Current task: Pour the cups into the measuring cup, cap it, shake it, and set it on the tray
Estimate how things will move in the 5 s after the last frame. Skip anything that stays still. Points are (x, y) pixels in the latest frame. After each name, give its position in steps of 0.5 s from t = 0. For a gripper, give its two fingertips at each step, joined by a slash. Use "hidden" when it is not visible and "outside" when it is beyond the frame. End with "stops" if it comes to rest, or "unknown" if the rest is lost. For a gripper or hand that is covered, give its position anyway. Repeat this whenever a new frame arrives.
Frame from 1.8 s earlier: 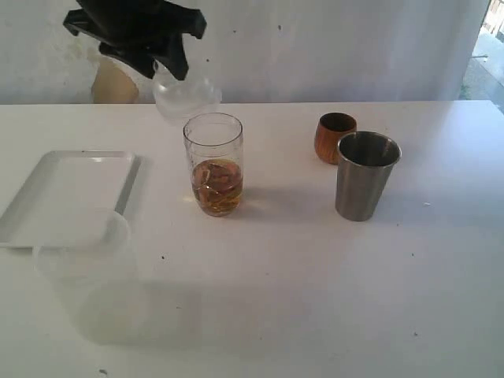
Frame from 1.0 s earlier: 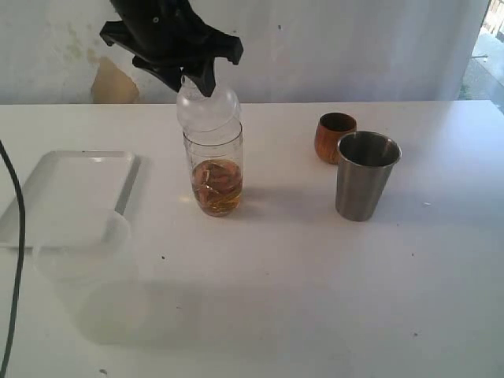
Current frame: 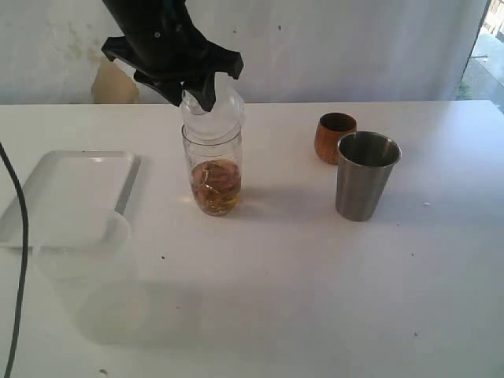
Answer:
clear domed shaker lid: (212, 111) (210, 97) (201, 103) (186, 113) (191, 123) (204, 120) (206, 114) (208, 113) (209, 119) stops
robot's left gripper: (178, 100)/(209, 106) (176, 79)/(207, 86) (176, 65)/(209, 70) (148, 108)/(180, 117) (157, 106)/(188, 114) (171, 107)/(201, 114) (177, 96)/(207, 103) (183, 95)/(213, 101) (184, 95)/(224, 104) (183, 86)/(229, 98) (181, 102)/(181, 102)

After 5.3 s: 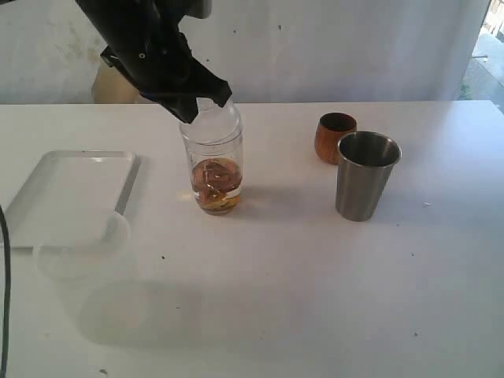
robot's left gripper: (190, 116)/(190, 116) (200, 96)/(201, 96) (209, 70)/(209, 70) (218, 95)/(218, 95) (215, 83)/(215, 83) (217, 92)/(217, 92) (209, 43)/(209, 43) (167, 113)/(170, 114) (145, 115)/(209, 150) (162, 129)/(223, 157) (168, 127)/(232, 155)

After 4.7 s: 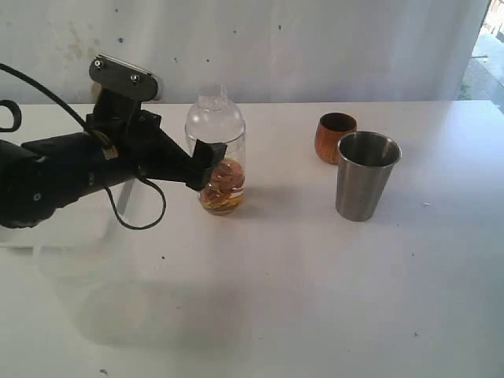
translucent plastic container: (92, 275) (92, 275) (92, 275) (92, 275) (92, 275) (112, 269) (212, 240) (263, 247) (287, 257) stops
robot's left gripper: (160, 123)/(223, 150) (175, 123)/(245, 146) (75, 168)/(149, 182) outside/(43, 235) (14, 231)/(73, 246) (43, 252)/(83, 258) (165, 218)/(169, 219) (247, 232)/(250, 233) (232, 215)/(283, 234) (218, 112)/(278, 130) (214, 97)/(288, 123)

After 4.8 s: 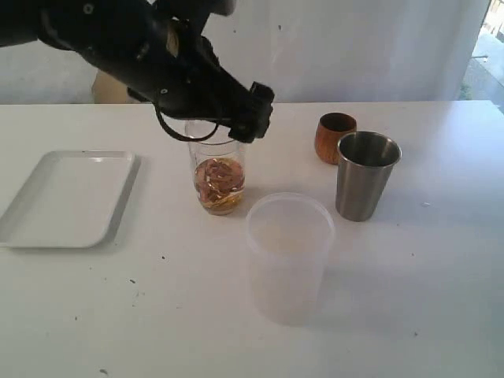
clear domed shaker lid: (215, 118) (215, 118) (215, 118) (215, 118) (216, 117) (217, 117) (217, 117) (221, 114) (224, 111) (210, 46) (206, 13)
clear measuring cup: (217, 164) (217, 164) (217, 164) (218, 164) (219, 163) (219, 163) (219, 163) (224, 159) (226, 158) (212, 110) (207, 87)
robot's left gripper: (186, 101)/(263, 131) (165, 114)/(232, 132) (185, 147)/(244, 172) (185, 145)/(243, 164) (202, 144)/(257, 162) (197, 133)/(254, 148) (198, 137)/(253, 156) (208, 143)/(262, 154) (213, 145)/(259, 154) (190, 59)/(245, 66) (175, 52)/(234, 66)

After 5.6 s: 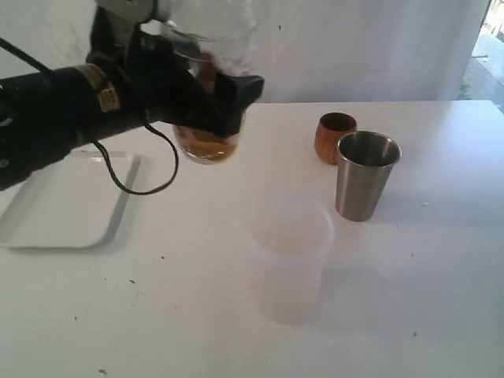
clear domed shaker lid: (211, 11) (161, 8) (191, 55) (228, 106) (252, 135) (257, 135) (269, 159) (272, 165) (269, 160) (256, 143) (256, 141)
clear measuring cup: (209, 91) (169, 89) (187, 113) (208, 139) (221, 150) (219, 140) (222, 142) (225, 127) (222, 104) (212, 79) (214, 73)
robot's left gripper: (190, 49)/(249, 77) (152, 51)/(212, 71) (168, 66)/(222, 102) (189, 107)/(225, 162) (218, 120)/(236, 185) (219, 97)/(233, 164) (243, 108)/(234, 176) (258, 104)/(233, 165) (256, 69)/(233, 130) (251, 67)/(218, 119) (254, 60)/(221, 110)

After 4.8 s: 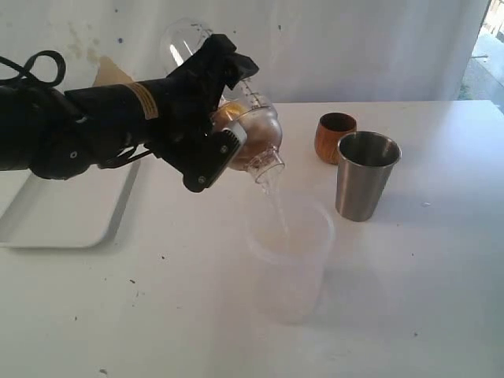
clear domed shaker lid: (255, 142) (257, 139) (261, 133) (261, 134) (259, 140) (267, 143) (271, 147) (274, 150) (288, 154) stops
clear measuring cup: (213, 76) (217, 69) (220, 60) (220, 60) (230, 58) (242, 58) (251, 60) (258, 62) (273, 63) stops
robot's left gripper: (252, 65)/(219, 115) (256, 59)/(222, 108) (259, 49)/(225, 99) (260, 50)/(225, 99) (267, 48)/(225, 87) (287, 53)/(242, 88) (295, 59)/(248, 90) (299, 61)/(251, 90) (320, 60)/(270, 89) stops

